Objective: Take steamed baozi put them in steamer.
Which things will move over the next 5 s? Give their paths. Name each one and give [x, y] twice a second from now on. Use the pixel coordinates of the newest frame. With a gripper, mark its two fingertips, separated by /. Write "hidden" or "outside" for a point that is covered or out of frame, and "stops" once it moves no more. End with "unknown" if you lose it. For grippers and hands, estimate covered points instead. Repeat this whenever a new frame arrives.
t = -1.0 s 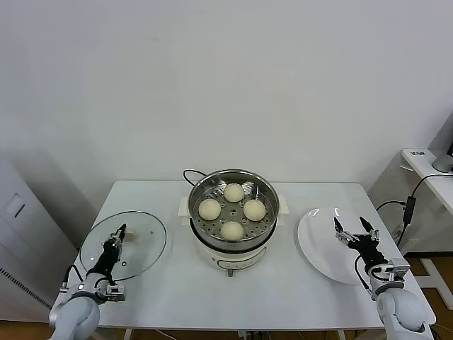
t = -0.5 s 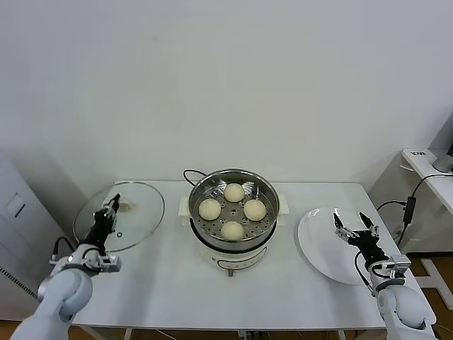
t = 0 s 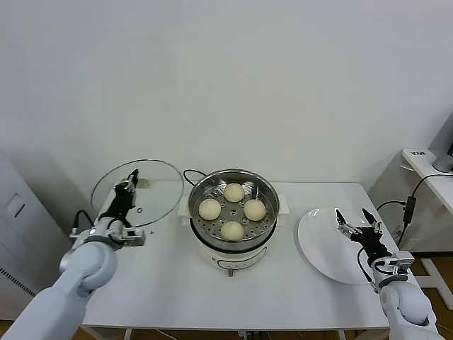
glass lid with cream handle: [137, 193] [172, 187] [192, 187] [209, 188] [222, 191] [228, 196] [232, 200] [234, 203] stops
robot's left gripper: [132, 173]/[132, 174] [166, 165]/[167, 166] [202, 165]/[202, 167] [216, 169]/[216, 170] [219, 168]/[219, 169] [225, 174]/[225, 175] [231, 178]/[231, 179] [232, 180]/[232, 182] [233, 182]/[233, 183] [232, 183]/[232, 185] [226, 183]/[227, 193]

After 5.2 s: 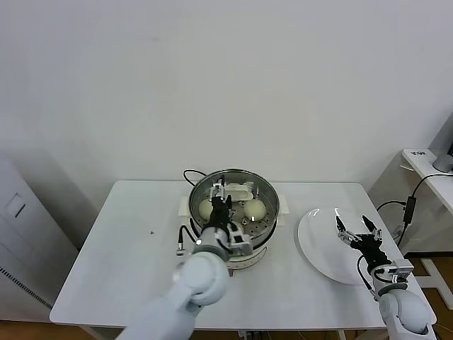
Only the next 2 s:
robot's left gripper: [222, 180]/[227, 197] [213, 167]/[237, 190] [144, 177]/[172, 184] [128, 199]/[154, 202] [125, 213]/[151, 214]

